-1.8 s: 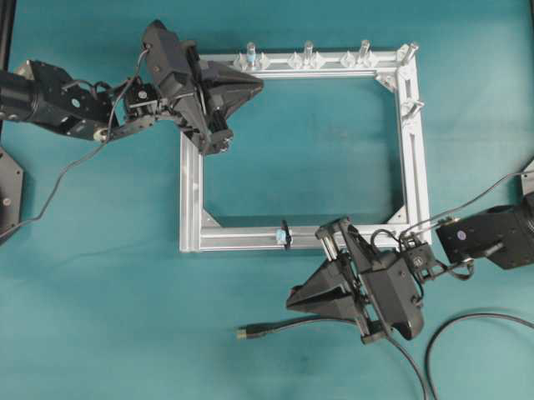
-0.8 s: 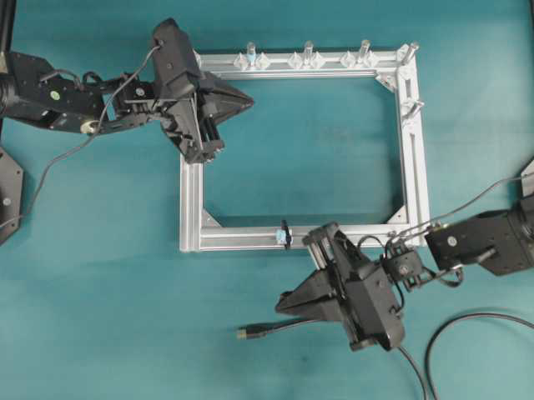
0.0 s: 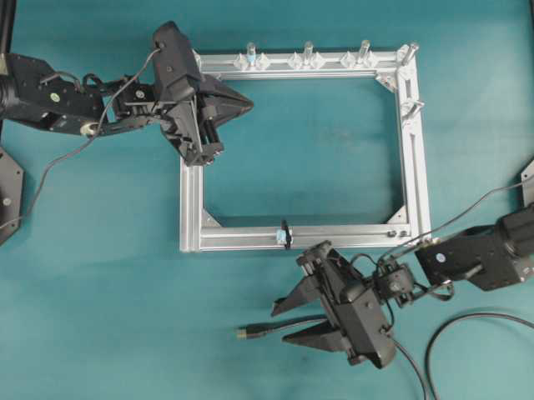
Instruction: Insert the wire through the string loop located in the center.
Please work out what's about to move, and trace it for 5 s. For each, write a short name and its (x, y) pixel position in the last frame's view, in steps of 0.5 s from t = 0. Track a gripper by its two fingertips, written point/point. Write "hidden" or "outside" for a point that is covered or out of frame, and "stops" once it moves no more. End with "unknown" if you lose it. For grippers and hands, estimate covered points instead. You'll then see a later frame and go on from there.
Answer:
black USB cable: (395, 342) (395, 342) (395, 342) (395, 343) (394, 344) (395, 343) (397, 341) (400, 338) (406, 335) (416, 330) (436, 322)
robot's left gripper: (249, 102)/(250, 107) (246, 105)/(248, 109) (244, 107)/(245, 112) (243, 108)/(245, 112) (243, 108)/(245, 113) (243, 108)/(244, 113) (239, 107)/(240, 111) (240, 113)/(241, 118) (242, 120)/(243, 125) (242, 122)/(244, 127) (243, 126)/(244, 131)
robot's right gripper: (290, 351)/(274, 317) (280, 353)/(266, 320) (283, 349)/(270, 317) (281, 338)/(277, 330) (278, 338)/(275, 329) (277, 338)/(274, 329) (283, 333)/(279, 324) (285, 331)/(281, 321) (285, 330)/(282, 321) (311, 317)/(307, 308) (335, 277)/(332, 268)

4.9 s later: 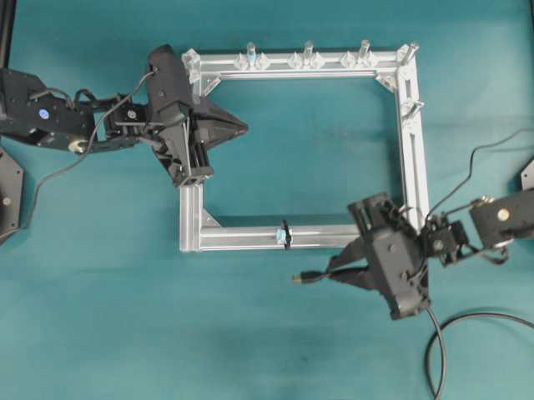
black USB cable: (436, 323) (440, 319) (445, 315) (447, 311) (444, 307) (431, 305) (416, 308) (410, 309) stops
robot's left gripper: (243, 126)/(244, 131) (243, 127)/(244, 132) (243, 127)/(245, 132) (243, 128)/(245, 133) (244, 128)/(245, 133) (244, 129)/(245, 134) (244, 129)/(245, 134) (244, 131)/(246, 136) (244, 132)/(246, 137) (253, 158)/(253, 164) (251, 216)/(250, 221)
robot's right gripper: (331, 283)/(328, 274) (348, 248)/(346, 239) (352, 245)/(350, 236) (351, 242)/(349, 233) (349, 234)/(348, 225) (330, 235)/(328, 226) (301, 239)/(300, 230) (294, 239)/(292, 230) stops

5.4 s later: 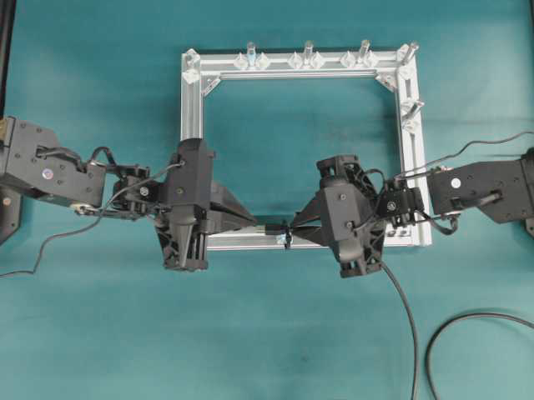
black USB cable: (408, 309) (408, 309) (408, 309) (408, 309) (408, 309) (408, 309) (405, 309) (397, 308) (388, 308) (364, 303) (342, 300)
robot's left gripper: (252, 220)/(252, 226) (255, 202)/(253, 252) (263, 203)/(260, 255) (274, 208)/(272, 259) (276, 225)/(275, 241) (275, 226)/(275, 241) (275, 226)/(275, 241) (276, 227)/(275, 242) (268, 226)/(267, 241) (227, 220)/(226, 235) (198, 218)/(197, 233)
robot's right gripper: (293, 236)/(291, 227) (293, 237)/(292, 228) (293, 237)/(292, 228) (293, 236)/(291, 227) (293, 237)/(292, 228) (293, 236)/(292, 227) (293, 237)/(292, 228) (294, 246)/(290, 217) (296, 246)/(293, 217) (320, 242)/(317, 214) (327, 241)/(323, 213)

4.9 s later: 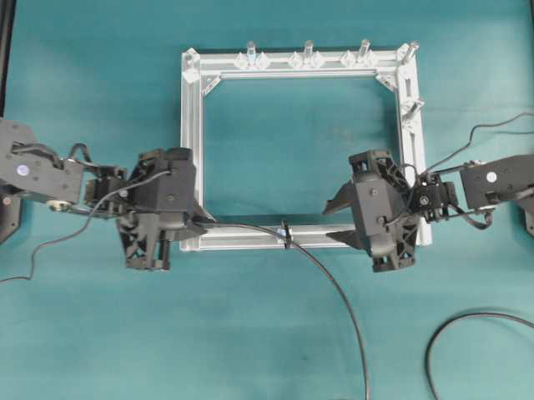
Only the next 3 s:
black USB cable: (345, 300) (331, 298) (333, 299) (335, 300) (339, 300) (348, 301) (348, 301)
robot's left gripper: (205, 219)/(204, 234) (179, 216)/(178, 231) (169, 216)/(169, 231) (168, 238)/(167, 252) (171, 238)/(169, 253) (161, 226)/(157, 264) (169, 217)/(165, 257)

